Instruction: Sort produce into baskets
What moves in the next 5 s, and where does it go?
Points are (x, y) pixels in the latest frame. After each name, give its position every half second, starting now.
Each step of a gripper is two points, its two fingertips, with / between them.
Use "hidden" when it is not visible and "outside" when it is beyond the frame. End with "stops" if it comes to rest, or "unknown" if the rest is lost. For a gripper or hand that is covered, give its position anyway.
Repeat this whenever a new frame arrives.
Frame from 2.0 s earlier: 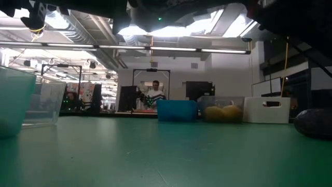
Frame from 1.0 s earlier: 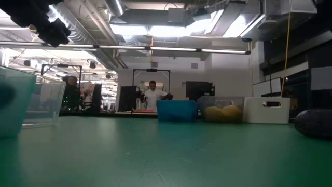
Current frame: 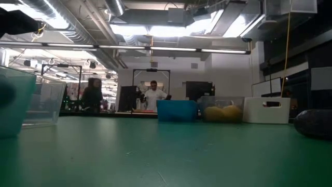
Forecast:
dark rounded vegetable: (3, 94) (3, 94) (4, 96) (4, 85) (2, 74) hidden hidden hidden hidden hidden hidden

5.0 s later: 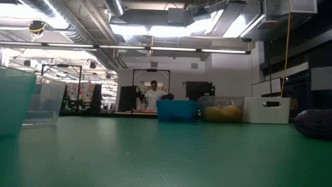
dark purple eggplant: (321, 124) (321, 124) (321, 124) (321, 124) (321, 124) (321, 124) (321, 124) (317, 121) (269, 86) hidden hidden
robot's left gripper: outside outside outside outside (57, 26)/outside (73, 27)/outside (76, 29)/(43, 2) (74, 27)/(40, 2) outside outside outside

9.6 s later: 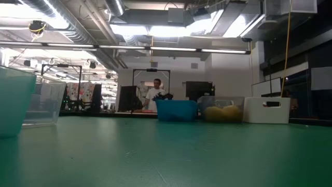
robot's right gripper: outside outside outside outside outside outside outside outside/(152, 5) outside/(152, 4) outside/(154, 9) outside/(157, 18)

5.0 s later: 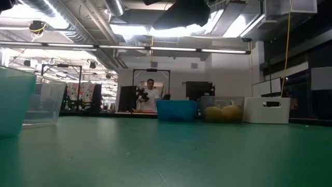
robot's right gripper: outside/(157, 18) outside/(157, 17) outside/(157, 18) outside outside outside outside outside outside outside outside

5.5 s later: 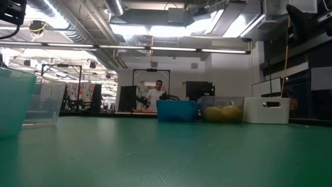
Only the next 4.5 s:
robot's left gripper: outside outside (36, 13)/outside (70, 27)/(37, 13) (75, 30)/(46, 18) stops
robot's right gripper: outside outside/(291, 14) outside/(285, 16) (313, 3)/(279, 25) (286, 23)/(264, 40) (275, 30)/(259, 45) (273, 31)/(258, 46) stops

